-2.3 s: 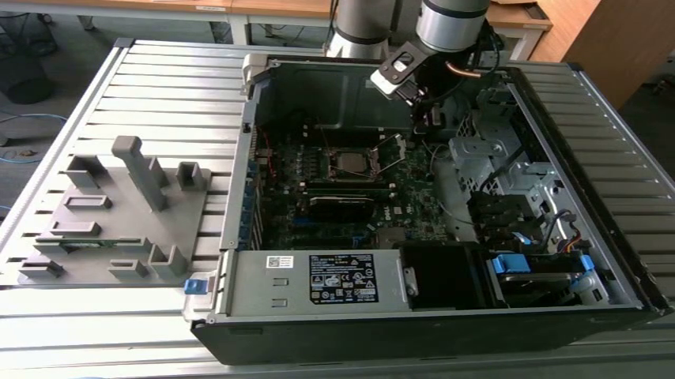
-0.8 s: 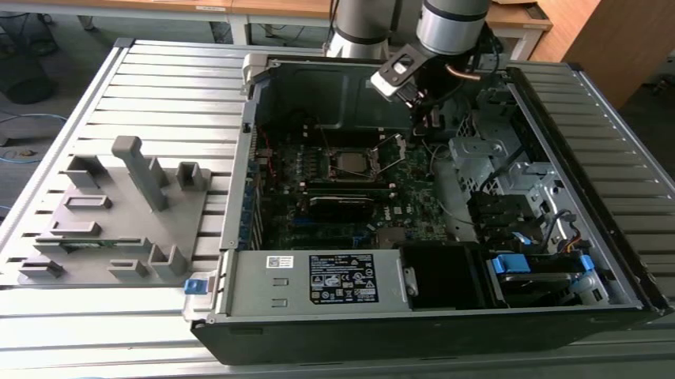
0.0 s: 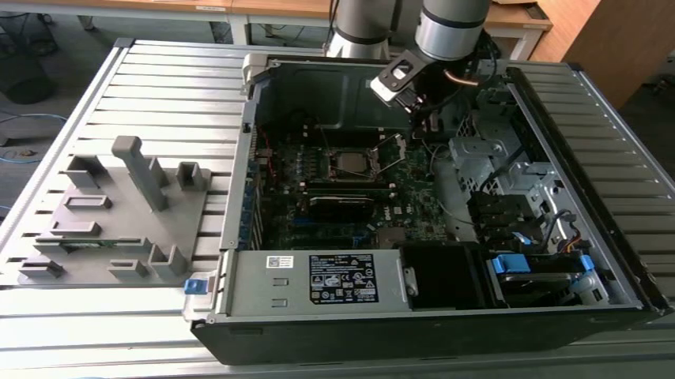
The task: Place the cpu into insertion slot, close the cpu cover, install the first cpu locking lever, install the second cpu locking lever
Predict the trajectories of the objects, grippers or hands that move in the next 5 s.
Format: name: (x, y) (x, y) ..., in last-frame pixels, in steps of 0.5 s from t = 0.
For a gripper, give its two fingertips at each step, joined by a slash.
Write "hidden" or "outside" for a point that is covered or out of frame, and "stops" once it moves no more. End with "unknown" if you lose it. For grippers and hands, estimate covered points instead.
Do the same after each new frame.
metal CPU socket cover: (389, 154) (389, 154) (389, 154) (389, 154) (388, 153) (385, 151) (382, 150) (378, 150) (374, 149) (353, 160) (352, 163)
gripper: (416, 144)/(416, 144) (415, 146)/(415, 146) (415, 147)/(415, 147) (415, 147)/(415, 147) (414, 147)/(414, 147) (406, 147)/(406, 147) (399, 148)/(399, 147) (393, 148)/(392, 148) (386, 148)/(386, 148) (381, 149)/(381, 148) (378, 149)/(378, 148)

